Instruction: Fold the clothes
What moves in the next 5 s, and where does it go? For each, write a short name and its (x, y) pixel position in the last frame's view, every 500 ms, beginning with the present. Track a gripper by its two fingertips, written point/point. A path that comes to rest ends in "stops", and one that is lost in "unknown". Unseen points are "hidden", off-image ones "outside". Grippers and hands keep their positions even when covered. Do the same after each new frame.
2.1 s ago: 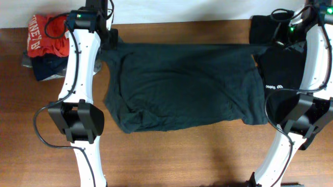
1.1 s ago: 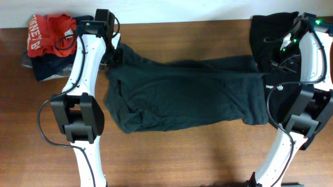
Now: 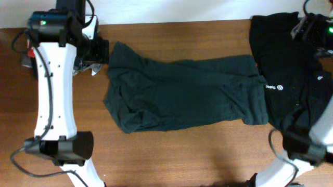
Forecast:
dark green T-shirt: (182, 92) (182, 92) (183, 92) (184, 92) (180, 93) (176, 95) stops
robot's left gripper: (82, 57)/(107, 57) (91, 79)/(116, 75) (117, 113)/(135, 112) (124, 123)/(129, 122) (101, 124)/(104, 123) (92, 105)/(101, 103) (123, 122)/(128, 122) (117, 129)/(124, 130) (111, 129)/(125, 132) (113, 130)/(124, 132) (116, 127)/(116, 127)
robot's right gripper: (293, 32)/(315, 42) (279, 80)/(306, 95) (262, 103)/(287, 116) (261, 104)/(284, 116) (261, 103)/(285, 116) stops

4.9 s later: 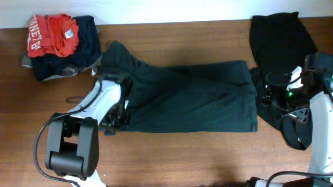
dark green T-shirt: (175, 97) (179, 94) (180, 92) stops
robot's left gripper: (115, 133)/(115, 133) (120, 113)/(120, 113) (123, 102)/(124, 102) (119, 86)/(135, 86) (104, 94)/(125, 92) (106, 81)/(124, 88) (116, 89)/(125, 96) (116, 87)/(116, 87) (126, 88)/(126, 88) (128, 84)/(128, 84) (128, 84)/(128, 84)
robot's right gripper: (261, 101)/(285, 113) (259, 107)/(283, 119) (251, 119)/(272, 131) (249, 121)/(269, 132) (249, 119)/(270, 130) (249, 117)/(270, 128) (249, 118)/(270, 129) (250, 119)/(269, 130) (253, 116)/(271, 125) (250, 126)/(265, 135) (249, 126)/(260, 133)

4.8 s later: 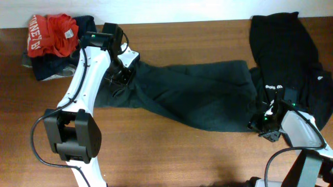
robot's left gripper: (128, 84)/(128, 84) (128, 83)/(128, 83) (128, 83)/(128, 83) (127, 83)/(127, 83) (119, 87)/(119, 87) (112, 87)/(112, 87) (118, 69)/(118, 69) (111, 67)/(111, 67) (116, 70)/(116, 70) (105, 68)/(128, 71) (96, 72)/(119, 71)
robot's right gripper: (249, 126)/(262, 134) (249, 129)/(258, 134) (244, 124)/(250, 127) (248, 125)/(248, 125) (269, 110)/(269, 110) (281, 116)/(282, 116) (285, 98)/(285, 98) (265, 84)/(265, 84) (262, 79)/(262, 79) (252, 73)/(271, 82) (254, 86)/(270, 91)

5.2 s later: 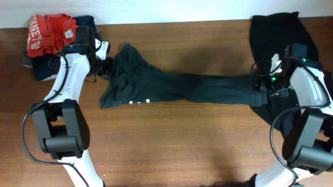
dark green T-shirt: (177, 85) (177, 85) (177, 85) (177, 86) (181, 83) (181, 83) (180, 84) (172, 84) (164, 83) (160, 83) (159, 83)
robot's right gripper: (253, 88)/(268, 91) (251, 91)/(262, 93) (249, 90)/(265, 93) (256, 94)/(258, 94) (265, 77)/(268, 78) (264, 78)/(268, 79) (265, 79)/(265, 79) (233, 77)/(233, 77) (198, 76)/(199, 76) (179, 78)/(183, 77) (170, 80)/(183, 78)

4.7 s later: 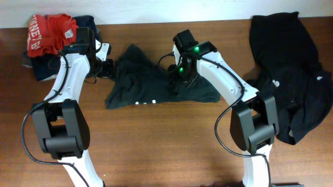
dark green T-shirt: (159, 83) (159, 83) (159, 83) (159, 84) (151, 84) (144, 82) (145, 80) (159, 81) (172, 82) (176, 84) (177, 83)
robot's left gripper: (98, 74)/(120, 74) (102, 71)/(123, 74) (113, 73)/(131, 78) (129, 79)/(134, 80) (119, 78)/(120, 78) (112, 74)/(112, 74) (114, 71)/(115, 71) (147, 61)/(147, 61) (182, 70)/(183, 70) (174, 65)/(190, 76) (162, 29)/(184, 39)
robot's right gripper: (169, 82)/(181, 80) (182, 74)/(196, 73) (194, 72)/(209, 72) (194, 73)/(209, 72) (196, 73)/(211, 72) (197, 72)/(197, 72) (192, 89)/(192, 89) stops

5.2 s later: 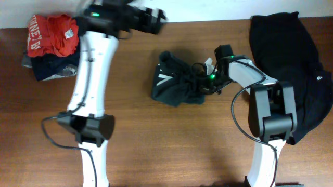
dark green T-shirt: (177, 82) (184, 83) (184, 83) (184, 82) (183, 82) (183, 82) (185, 83) stops
robot's left gripper: (136, 12)/(161, 17) (80, 20)/(105, 16) (72, 23)/(99, 20) (52, 30)/(79, 24) (50, 32)/(77, 25) (51, 33)/(77, 26) (51, 33)/(78, 27) (54, 36)/(80, 30) (52, 33)/(77, 27) (42, 35)/(68, 28) (42, 35)/(68, 28)
robot's right gripper: (195, 91)/(197, 91) (207, 69)/(217, 72) (172, 82)/(186, 81) (162, 88)/(175, 84) (158, 93)/(169, 88) (170, 90)/(170, 90) (202, 90)/(202, 90) (199, 74)/(210, 73) (174, 66)/(184, 60) (169, 75)/(181, 63) (167, 76)/(176, 66)

